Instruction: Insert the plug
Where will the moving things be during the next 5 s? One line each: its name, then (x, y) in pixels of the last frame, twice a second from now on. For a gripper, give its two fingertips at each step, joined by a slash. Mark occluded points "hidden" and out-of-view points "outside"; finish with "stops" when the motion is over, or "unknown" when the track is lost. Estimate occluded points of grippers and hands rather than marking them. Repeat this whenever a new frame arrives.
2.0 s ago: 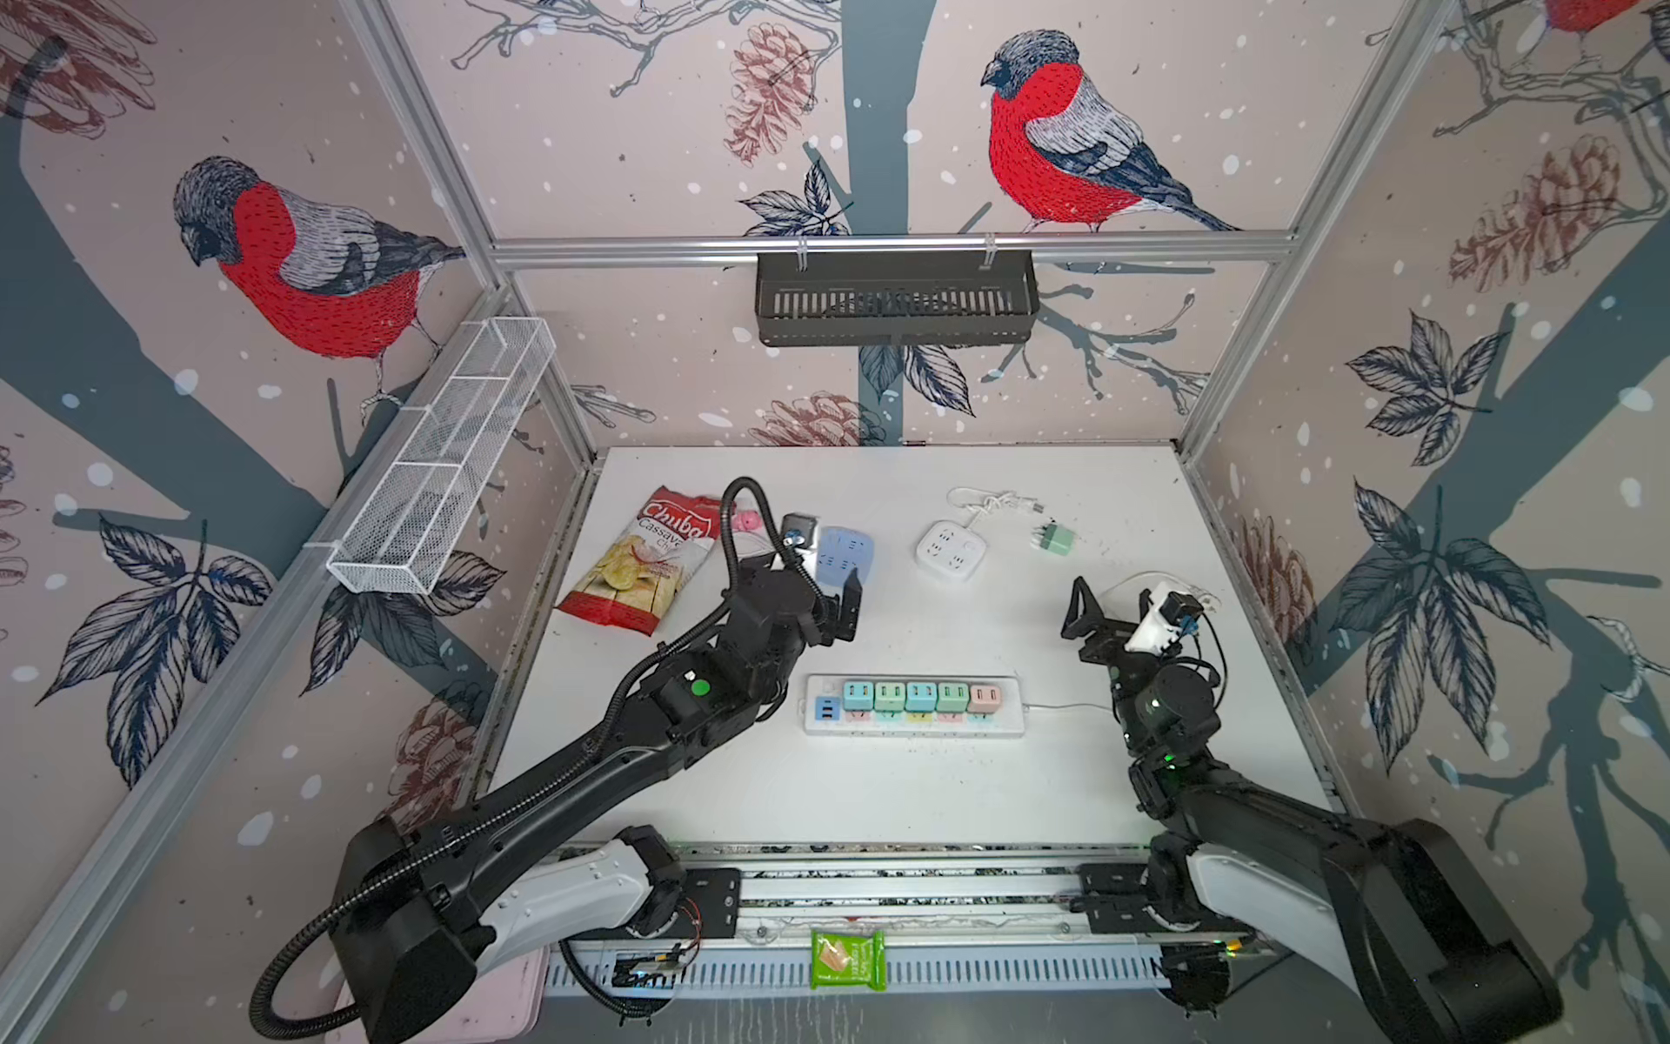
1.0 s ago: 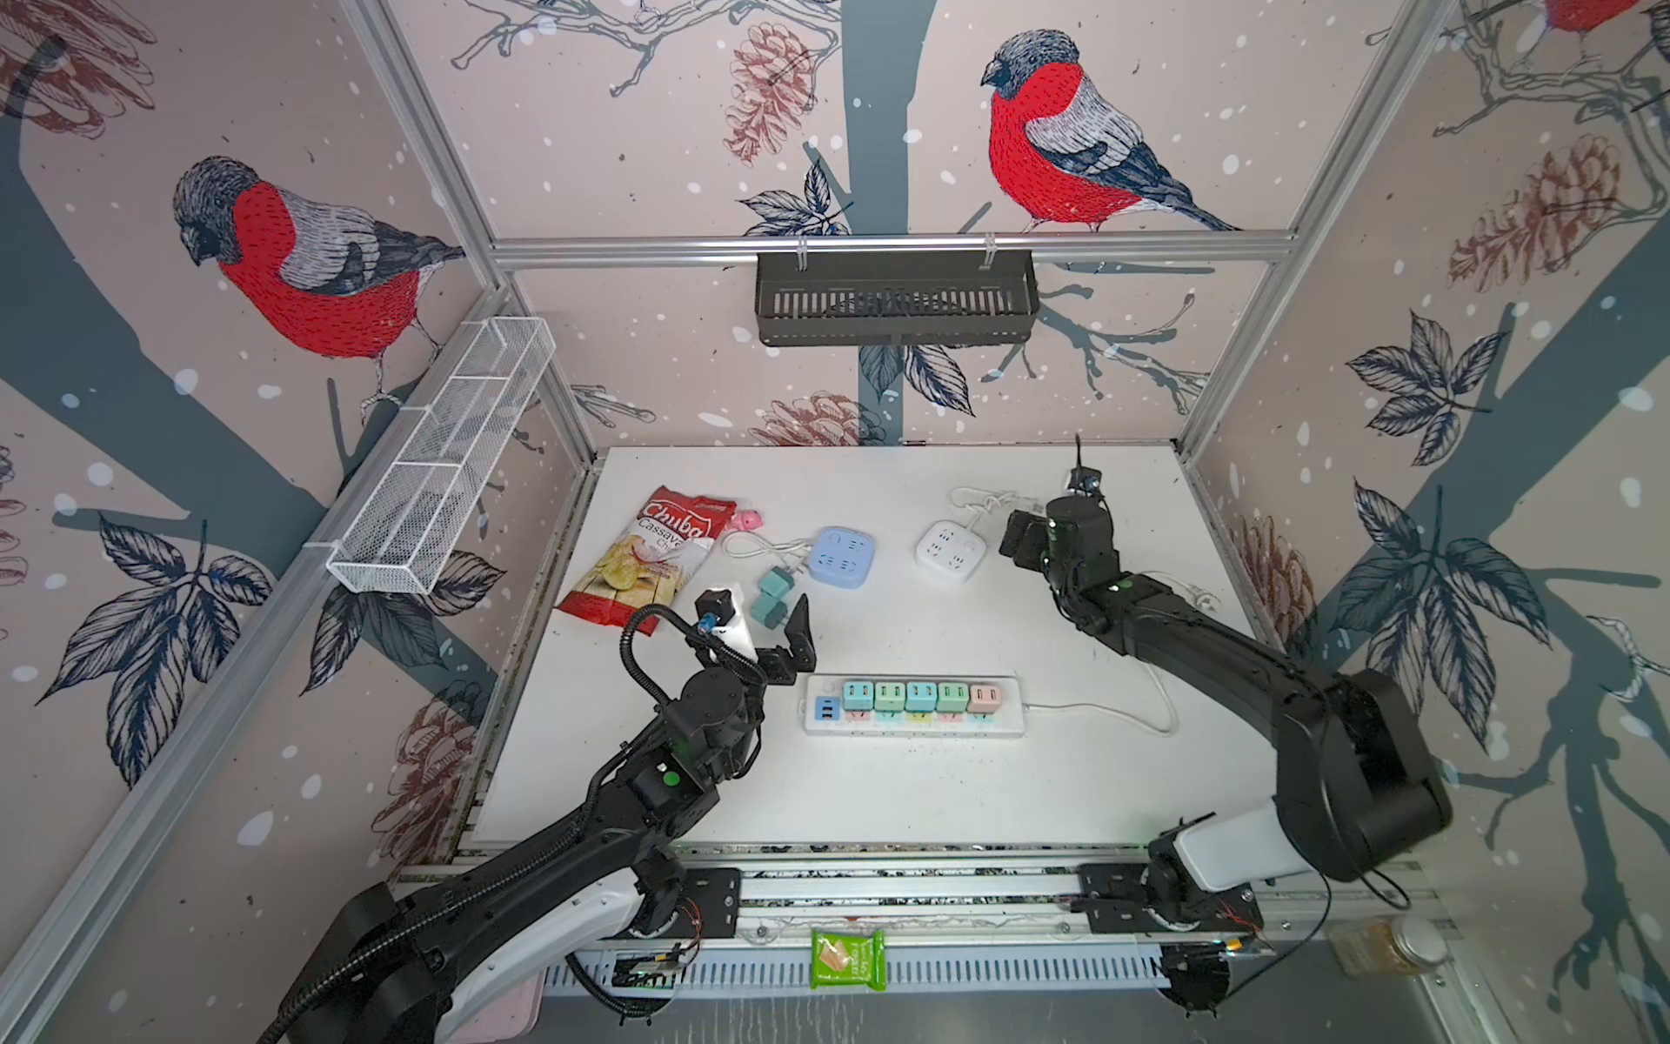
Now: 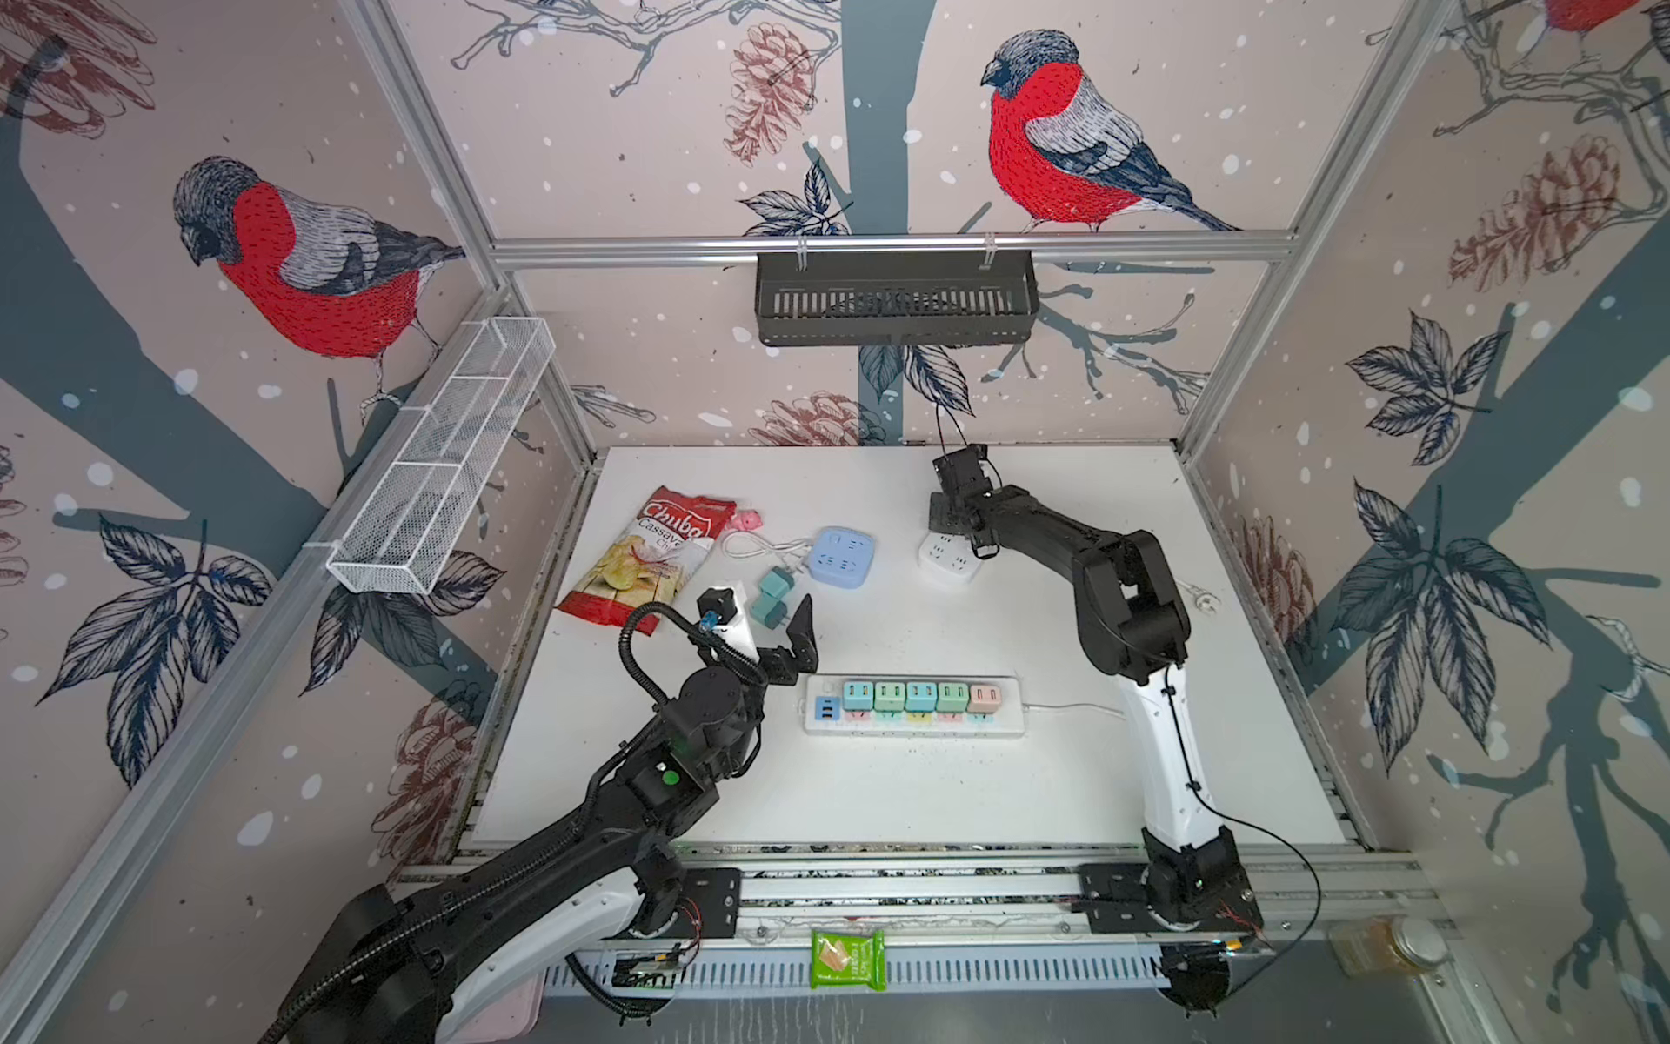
white square socket block: (950, 556) (974, 569) (995, 590) stops
robot's right gripper: (944, 512)/(998, 516) (954, 541)/(1010, 543) (967, 566)/(1025, 569) (984, 532)/(1045, 543) (1041, 528)/(1092, 556) (1029, 536)/(1071, 566) (1019, 522)/(1059, 551) (1025, 509)/(1062, 533) (1030, 521)/(1063, 536) stops

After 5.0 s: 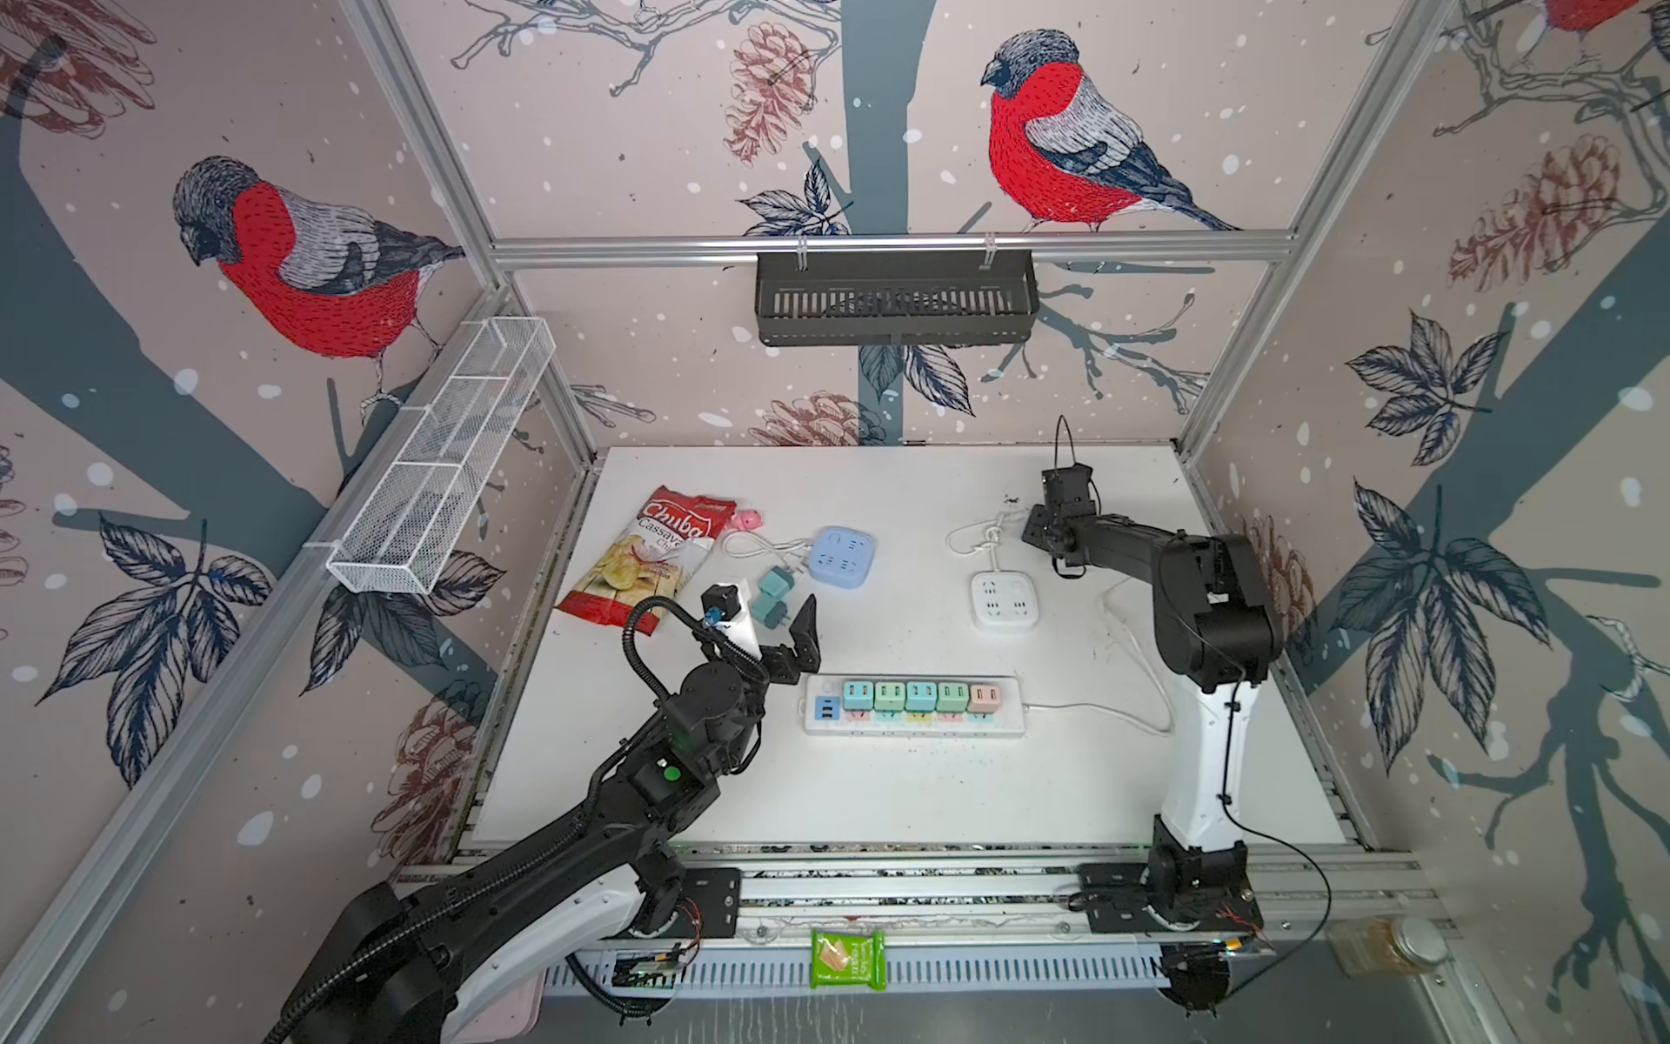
light green plug: hidden hidden (1057, 585) (1052, 578) (1028, 603) (968, 666) stops
robot's left gripper: (743, 595)/(811, 598) (744, 594)/(812, 597) (751, 593)/(816, 597) (778, 593)/(841, 602) (823, 593)/(876, 614) (874, 608)/(915, 645) (917, 621)/(949, 656) (933, 632)/(961, 661) (951, 645)/(973, 670) (965, 659)/(975, 671) (974, 665)/(985, 678)
robot's right gripper: (1037, 527)/(1060, 536) (1031, 556)/(1056, 563) (1040, 590)/(1068, 593) (1033, 581)/(1061, 579) (1008, 609)/(1035, 598) (954, 677)/(972, 651) (943, 686)/(961, 660) (949, 680)/(969, 654) stops

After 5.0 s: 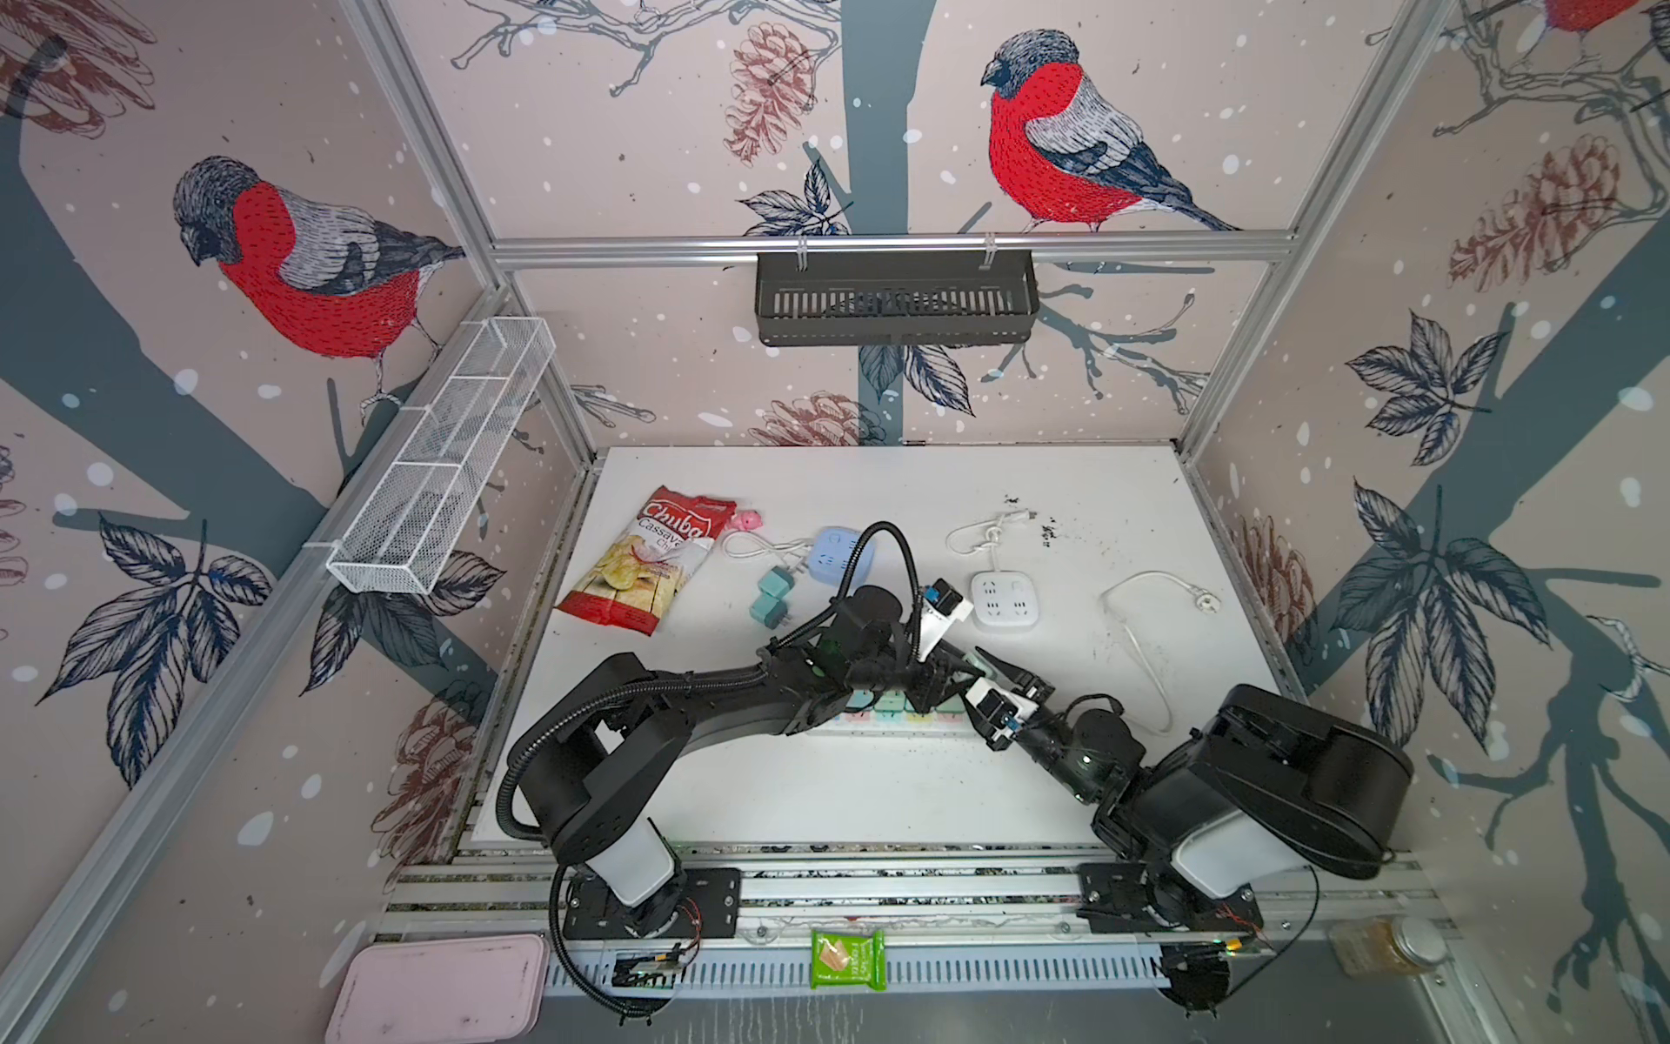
light green plug: (963, 676) (952, 681) (916, 647) (912, 626) hidden hidden hidden hidden hidden hidden hidden
robot's left gripper: (974, 665)/(985, 678) (964, 672)/(974, 688) (912, 639)/(926, 654) (894, 626)/(909, 640) (944, 585)/(958, 603) (989, 602)/(997, 622) (1023, 578)/(1029, 596) stops
robot's right gripper: (952, 681)/(976, 650) (947, 680)/(997, 626) (999, 623)/(1066, 596) (1064, 587)/(1133, 592) (1099, 580)/(1162, 598) (1088, 587)/(1149, 602) (1104, 584)/(1163, 605) (1122, 583)/(1173, 610) stops

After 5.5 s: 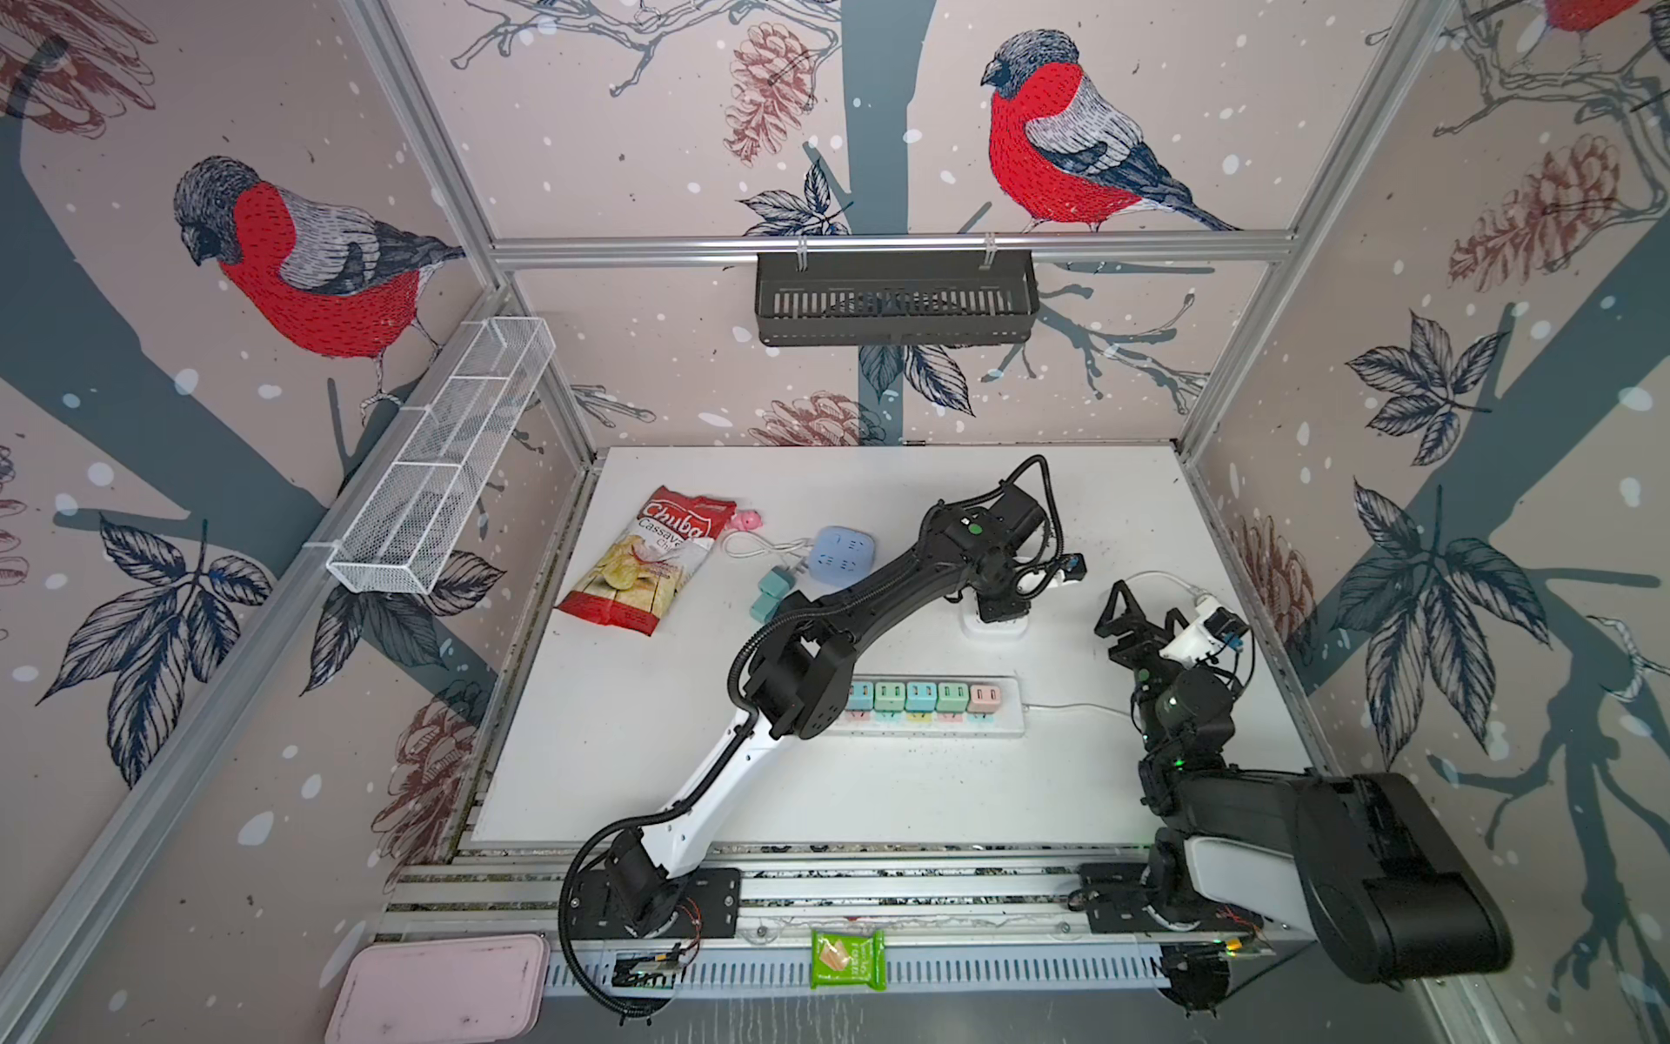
robot's left gripper: (1018, 598)/(1021, 614) (1013, 601)/(1016, 617) (1016, 598)/(1019, 615) (1015, 581)/(1023, 620) (959, 523)/(996, 580) (785, 541)/(859, 545) (702, 564)/(770, 528) (613, 628)/(667, 574) (602, 655)/(640, 593) stops
robot's right gripper: (1120, 584)/(1171, 610) (1120, 584)/(1170, 610) (1119, 583)/(1170, 609) (1118, 582)/(1169, 608) (1118, 581)/(1169, 608) (1115, 563)/(1152, 596) (1056, 531)/(1094, 552) (815, 567)/(849, 555) (760, 604)/(796, 585) (752, 613)/(786, 589) (755, 623)/(784, 601)

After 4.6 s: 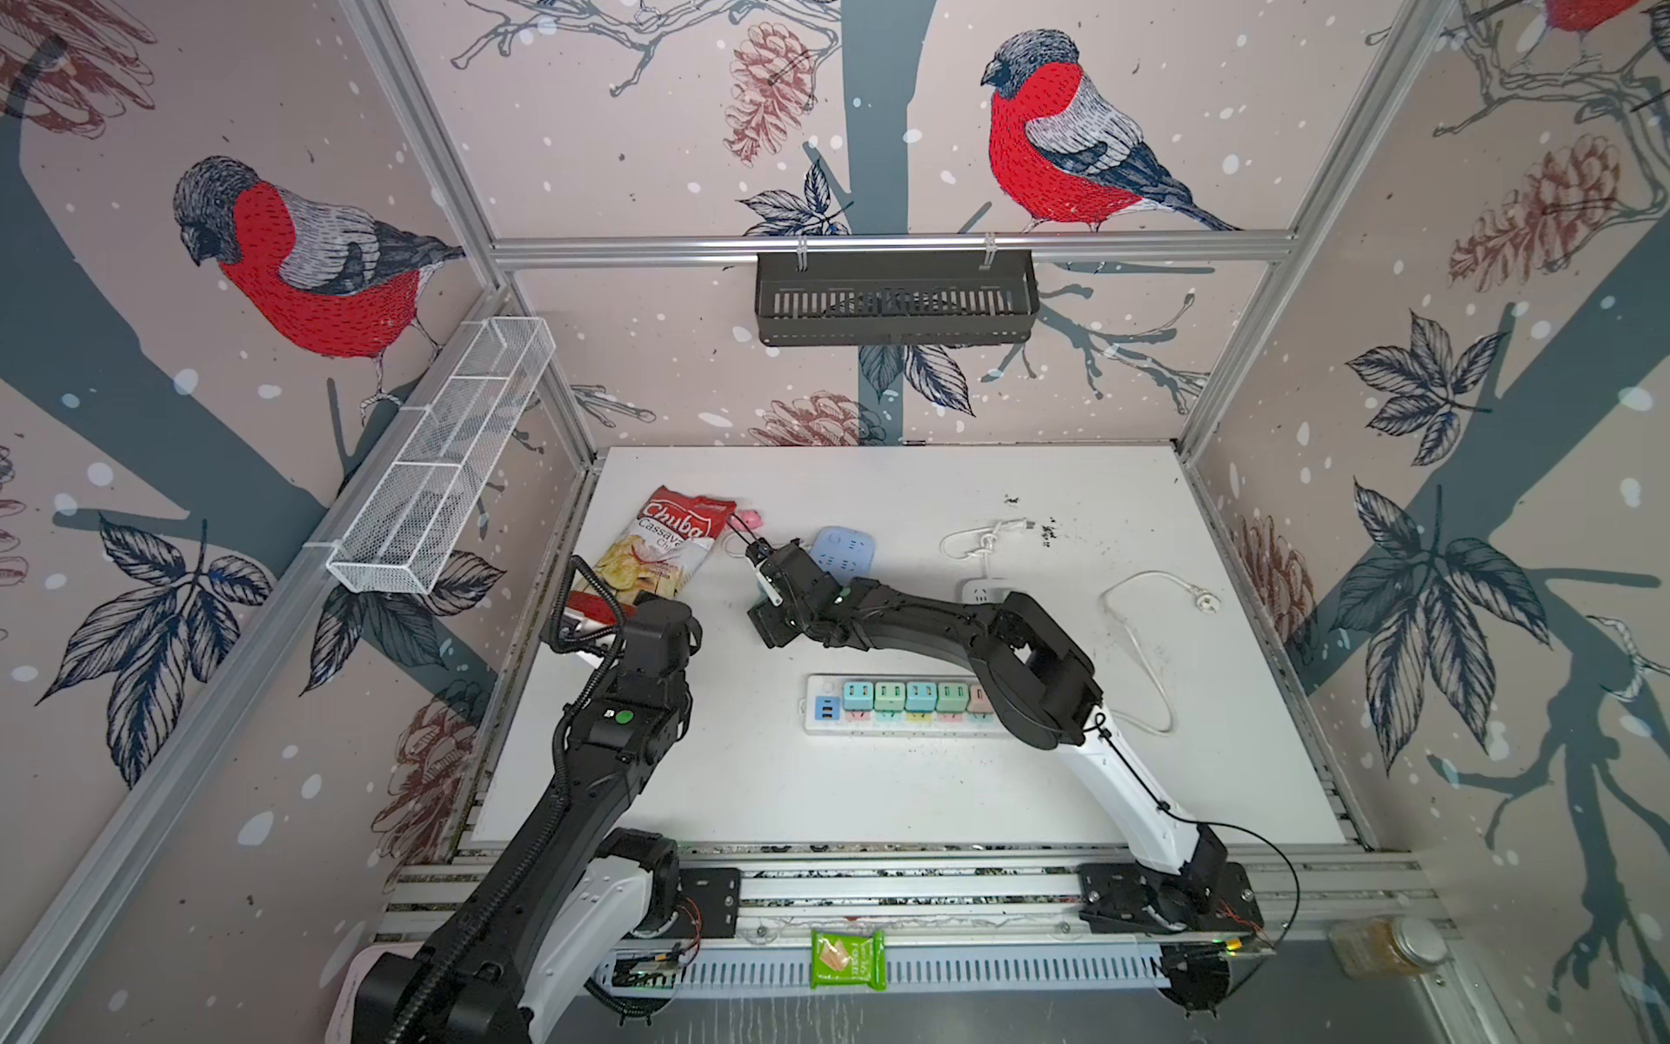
teal plug: (767, 608) (767, 608) hidden hidden (901, 571) (999, 589) (988, 610) (973, 634) (967, 637) (959, 639) (946, 637)
robot's left gripper: (608, 655)/(643, 595) (611, 657)/(647, 596) (613, 654)/(648, 594) (643, 625)/(691, 581) (757, 574)/(814, 570) (870, 583)/(906, 605) (929, 609)/(957, 643) (949, 618)/(972, 653) (965, 634)/(981, 661) (969, 640)/(979, 654) (957, 636)/(968, 652)
robot's right gripper: (752, 618)/(786, 594) (756, 624)/(784, 603) (760, 617)/(778, 604) (783, 596)/(804, 579) (892, 580)/(916, 563) (977, 601)/(1004, 580) (971, 619)/(996, 596) (957, 647)/(979, 620) (948, 656)/(969, 628) (947, 655)/(968, 628) (936, 681)/(983, 621)

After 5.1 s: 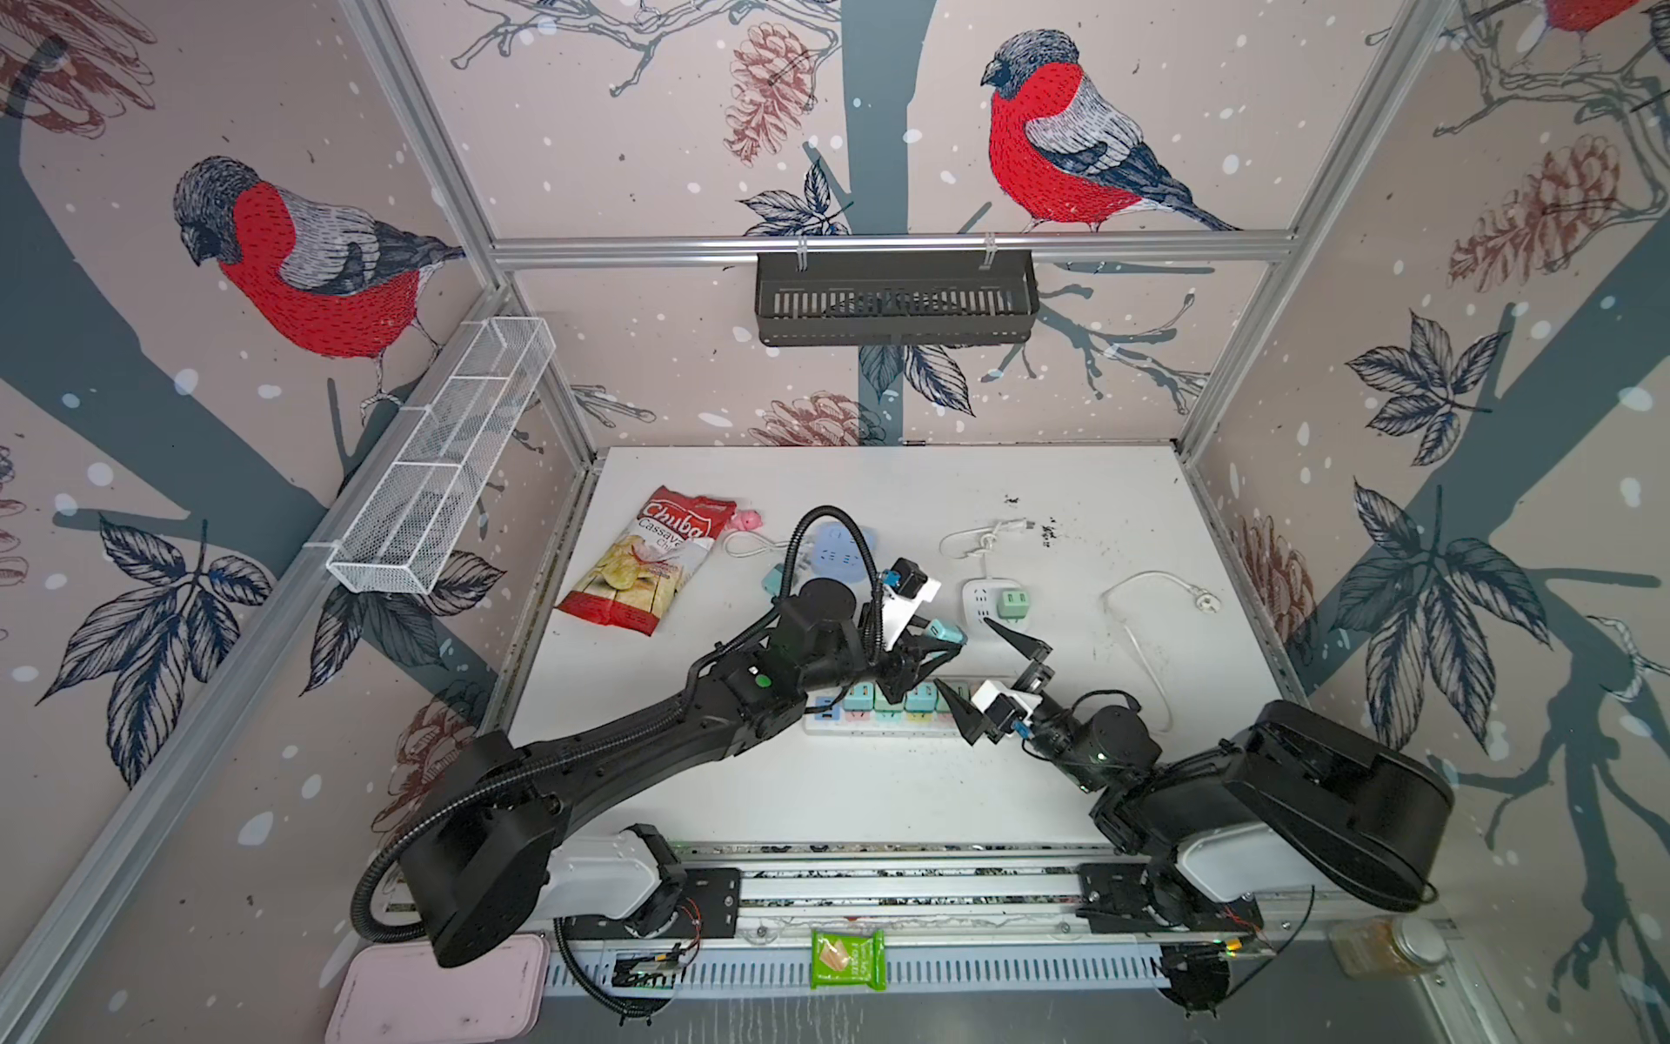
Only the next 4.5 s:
teal plug: (945, 637) (887, 621) (889, 625) (895, 639) hidden hidden hidden hidden hidden hidden
robot's left gripper: (948, 633)/(959, 648) (890, 612)/(905, 628) (886, 609)/(902, 625) (903, 624)/(915, 643) (972, 576)/(980, 597) (996, 573)/(1000, 593) (995, 588)/(997, 606) stops
robot's right gripper: (937, 680)/(983, 622) (989, 623)/(1058, 592) (1107, 579)/(1177, 598) (1118, 570)/(1180, 590) (1126, 569)/(1186, 593) (1102, 583)/(1162, 606) stops

